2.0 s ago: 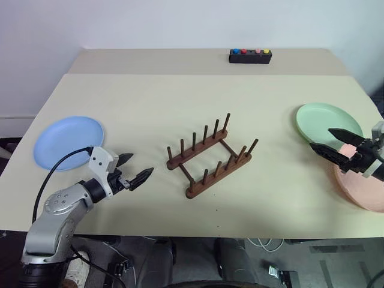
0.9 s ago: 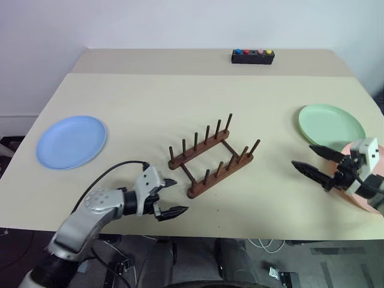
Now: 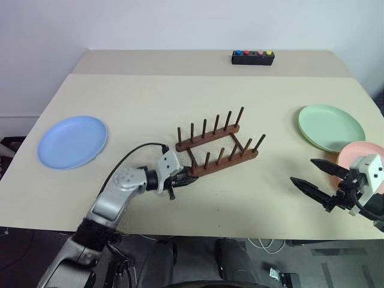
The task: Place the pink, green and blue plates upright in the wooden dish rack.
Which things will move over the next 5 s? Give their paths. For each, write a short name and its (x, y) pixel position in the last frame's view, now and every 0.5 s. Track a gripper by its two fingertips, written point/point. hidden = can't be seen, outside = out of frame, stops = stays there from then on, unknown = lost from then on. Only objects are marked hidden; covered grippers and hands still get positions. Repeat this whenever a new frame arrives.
wooden dish rack: (219, 145) (248, 140) (248, 140) (248, 140) (248, 140) (247, 139) (245, 126) stops
pink plate: (370, 176) (370, 176) (370, 176) (370, 176) (370, 176) (370, 176) (370, 176) (370, 176) (370, 176) (370, 176) (366, 154)
left gripper: (191, 168)/(199, 177) (212, 154)/(215, 165) (213, 151)/(216, 164) (190, 147)/(194, 167) (205, 176)/(206, 178) (214, 163)/(215, 164) (207, 146)/(208, 148) (202, 146)/(204, 148) (204, 160)/(205, 162) (221, 174)/(222, 176) (223, 176)/(224, 178)
right gripper: (310, 160)/(290, 178) (307, 167)/(286, 184) (310, 166)/(287, 182) (302, 166)/(284, 180) (286, 182)/(284, 184) (275, 164)/(273, 166) (275, 150)/(273, 152) (284, 148)/(280, 151) (324, 158)/(309, 164) (342, 172)/(326, 176) (334, 159)/(325, 162)

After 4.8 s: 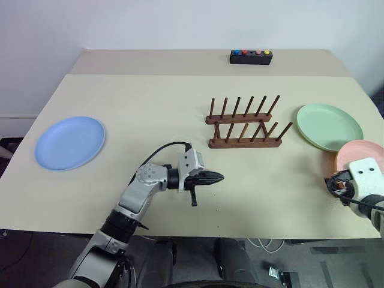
pink plate: (370, 176) (360, 120) (350, 65) (305, 56) (286, 64) (285, 73) (286, 84) (286, 95) (287, 103) stops
left gripper: (223, 176)/(224, 178) (223, 176)/(224, 178) (224, 175)/(224, 177) (217, 173)/(218, 175) (211, 171)/(212, 173) stops
right gripper: (337, 175)/(327, 179) (330, 134)/(322, 138) (322, 93)/(316, 96) (302, 69)/(296, 72) (297, 66)/(293, 67) (301, 70)/(297, 72) (304, 77)/(300, 79) (307, 84)/(303, 86) (320, 78)/(316, 79) (347, 93)/(332, 97) (337, 126)/(319, 136)

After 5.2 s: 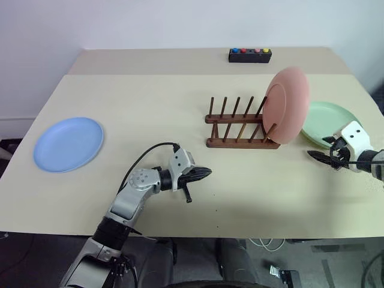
green plate: (330, 127) (336, 129) (349, 99) (351, 39) (288, 50) (270, 79) (263, 90) (257, 104) stops
left gripper: (211, 170)/(212, 172) (210, 170)/(212, 172) (210, 170)/(211, 172) (210, 170)/(211, 172) (210, 170)/(211, 172) (211, 170)/(212, 172) (211, 170)/(212, 172) (210, 170)/(212, 172) (205, 165)/(207, 168) (157, 140)/(170, 144) (15, 121)/(61, 114)
right gripper: (322, 139)/(307, 152) (320, 139)/(312, 145) (336, 105)/(330, 107) (356, 38)/(350, 40) (312, 44)/(307, 47) (289, 70)/(285, 72) (278, 79)/(274, 80) (280, 72)/(275, 76) (277, 72)/(269, 78) (232, 100)/(223, 122) (217, 107)/(210, 130)

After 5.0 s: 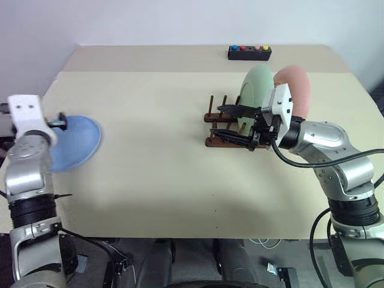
blue plate: (69, 143) (70, 143) (82, 133) (128, 91) (189, 52) (210, 55) (214, 55) (211, 50) (209, 49) (207, 48) (217, 48)
left gripper: (15, 121)/(61, 114) (24, 146)/(51, 140) (50, 137)/(53, 136) (91, 90)/(94, 90) (147, 39)/(150, 37) (167, 38)/(171, 36) (172, 38)/(175, 37) (166, 35)/(169, 33) (165, 31)/(169, 29) (165, 27)/(168, 25) (175, 24)/(178, 22)
right gripper: (217, 107)/(210, 130) (216, 111)/(208, 134) (218, 113)/(210, 135) (220, 107)/(212, 128) (222, 89)/(212, 112) (213, 100)/(207, 116) (210, 107)/(209, 110) (210, 104)/(208, 109) (210, 97)/(205, 113) (210, 90)/(203, 117) (209, 91)/(203, 114)

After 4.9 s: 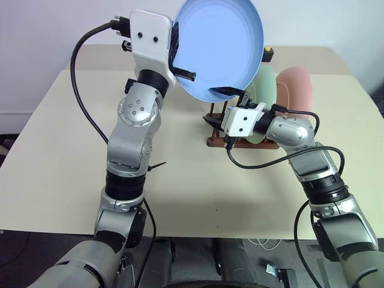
green plate: (257, 104) (257, 104) (257, 104) (257, 104) (257, 104) (257, 104) (257, 104) (257, 104) (257, 104) (266, 105) (269, 106)
blue plate: (218, 48) (212, 50) (209, 51) (212, 53) (215, 55) (221, 64) (226, 73) (226, 80) (224, 96) (225, 101) (226, 103)
left gripper: (175, 24)/(178, 22) (172, 25)/(175, 23) (93, 0)/(141, 0) (115, 44)/(154, 46) (136, 88)/(166, 92) (152, 108)/(177, 118) (164, 119)/(186, 133) (172, 129)/(192, 147) (175, 134)/(194, 152) (176, 134)/(195, 152) (183, 137)/(201, 157)
right gripper: (209, 89)/(203, 117) (205, 99)/(205, 104) (203, 98)/(203, 103) (211, 83)/(210, 86) (220, 67)/(217, 70) (228, 63)/(224, 64) (233, 66)/(229, 67) (231, 72)/(228, 74) (232, 73)/(226, 74) (234, 71)/(226, 72) (252, 82)/(242, 83)

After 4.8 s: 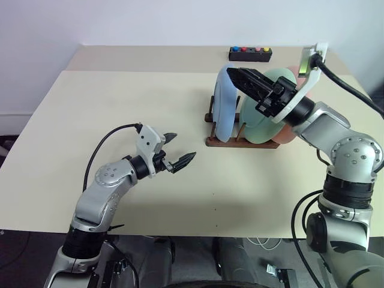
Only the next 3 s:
green plate: (269, 106) (270, 106) (269, 106) (264, 105) (259, 105) stops
left gripper: (177, 134)/(196, 152) (192, 142)/(208, 164) (201, 146)/(215, 170) (200, 146)/(214, 169) (199, 145)/(214, 168) (199, 145)/(214, 168) (179, 146)/(194, 166)
right gripper: (239, 68)/(227, 69) (272, 103)/(266, 105) (289, 123)/(286, 126) (281, 122)/(279, 126) (274, 121)/(272, 125) (279, 120)/(277, 124) (311, 142)/(310, 145)

